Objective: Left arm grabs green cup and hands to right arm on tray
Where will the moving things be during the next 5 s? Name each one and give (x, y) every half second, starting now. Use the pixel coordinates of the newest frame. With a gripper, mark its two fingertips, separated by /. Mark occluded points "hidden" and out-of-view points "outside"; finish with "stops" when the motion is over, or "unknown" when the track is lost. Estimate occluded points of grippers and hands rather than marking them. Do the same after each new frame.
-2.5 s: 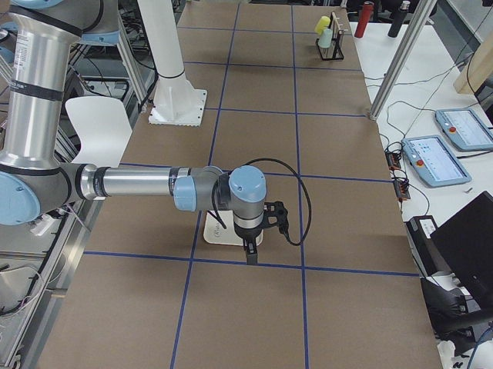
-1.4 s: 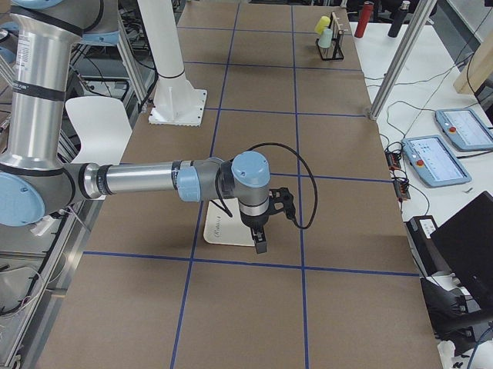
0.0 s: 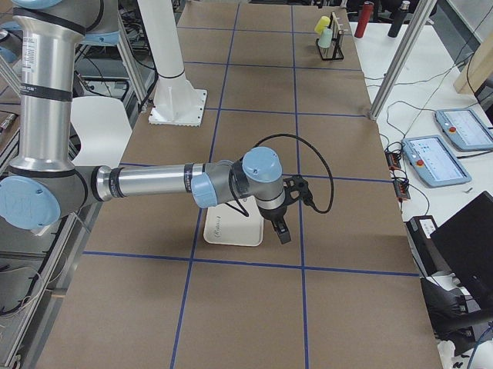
robot's left gripper: outside/(321, 5) (333, 10)/(326, 18) (337, 18)/(332, 27) (335, 23)/(329, 31) (332, 25)/(326, 33) (330, 28)/(324, 36) stops

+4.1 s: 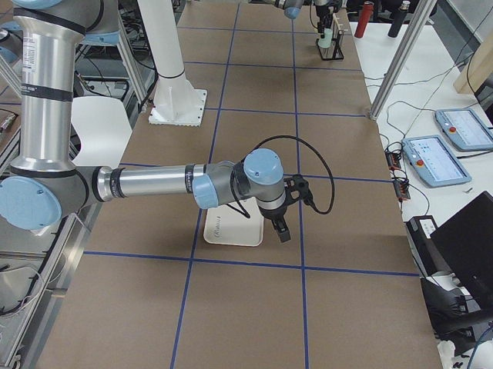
pale green cup: (326, 38) (326, 38) (326, 38) (327, 36) (329, 31) (327, 22) (325, 13) (320, 8) (314, 2) (302, 5) (289, 11)
robot's left gripper: (328, 30)/(323, 37) (328, 29)/(323, 37) (328, 29)/(324, 36) (329, 29)/(325, 35) (331, 23)/(328, 28) (330, 14)/(327, 18) (327, 5)/(324, 8) outside outside (301, 1)/outside (289, 9)/(291, 1)
robot's right gripper: (272, 213)/(283, 237) (272, 212)/(283, 236) (272, 212)/(283, 236) (272, 211)/(283, 235) (272, 210)/(283, 234) (272, 210)/(283, 234) (273, 207)/(284, 231) (285, 183)/(293, 209) (299, 148)/(302, 174) (303, 112)/(305, 139) (300, 81)/(302, 109)

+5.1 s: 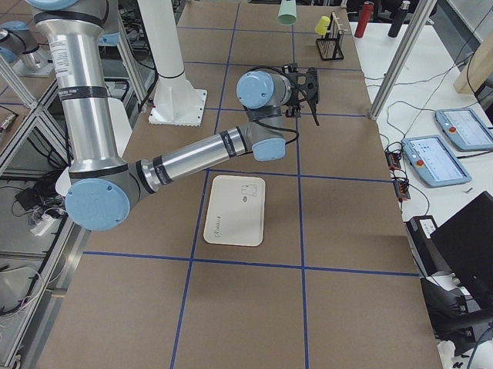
pale green cup: (287, 12) (279, 11) (271, 11) (264, 10) (263, 10) (263, 11) (262, 11) (260, 11) (258, 11) stops
robot's left gripper: (287, 9)/(290, 1) (272, 10)/outside (265, 6)/outside (263, 9)/outside (263, 10)/outside (262, 10)/outside (261, 12)/outside (259, 11)/outside (256, 12)/outside stops
robot's right gripper: (300, 77)/(302, 106) (289, 49)/(292, 78) (274, 31)/(278, 57) (265, 16)/(268, 40) (262, 6)/(264, 29) (256, 2)/(258, 24) outside/(259, 18) outside/(259, 17) outside/(259, 16) outside/(260, 15) (258, 1)/(260, 12)

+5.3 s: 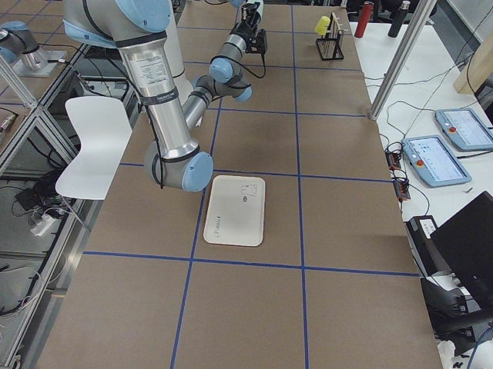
pale green cup: (254, 11) (259, 15) (264, 19) (273, 28) (290, 53) (295, 80) (299, 107) (300, 133) (282, 155) (264, 176) (255, 182)
robot's left gripper: (253, 11)/outside (252, 10)/outside (254, 11)/outside (259, 14)/outside (270, 20)/(269, 8) (281, 24)/(278, 20) (290, 16)/(285, 20) (287, 4)/(280, 12) outside/(275, 7) outside/(271, 5) outside/(267, 6)
robot's right gripper: (258, 3)/(259, 12) (259, 8)/(259, 9) (259, 8)/(260, 9) (274, 19)/(274, 20) (293, 41)/(293, 42) (307, 69)/(307, 70) (310, 103)/(310, 104) (296, 142)/(296, 143) (279, 161)/(279, 162) (263, 172)/(263, 173) (257, 173)/(257, 174)

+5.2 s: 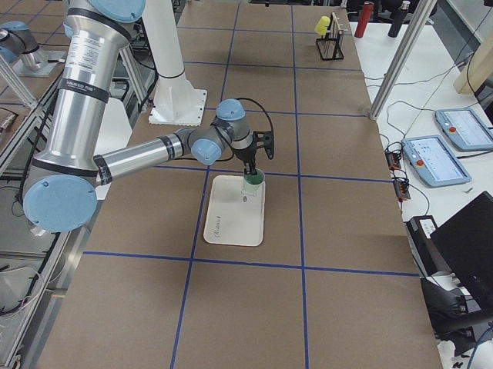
pale green cup: (253, 181) (248, 186) (242, 190) (237, 194) (237, 194) (237, 194) hidden hidden hidden (237, 194) (237, 194)
robot's left gripper: outside/(267, 6) outside/(267, 6) outside/(267, 6) outside/(267, 6) outside/(267, 6) outside/(268, 6) outside/(267, 5) outside stops
robot's right gripper: (254, 173)/(254, 174) (245, 180)/(245, 181) (241, 187)/(241, 188) (242, 184)/(241, 188) (247, 167)/(244, 184) (258, 172)/(258, 190) (273, 197)/(277, 219) (268, 229)/(273, 253) (257, 252)/(260, 279) (259, 251)/(262, 278) (260, 248)/(265, 274)

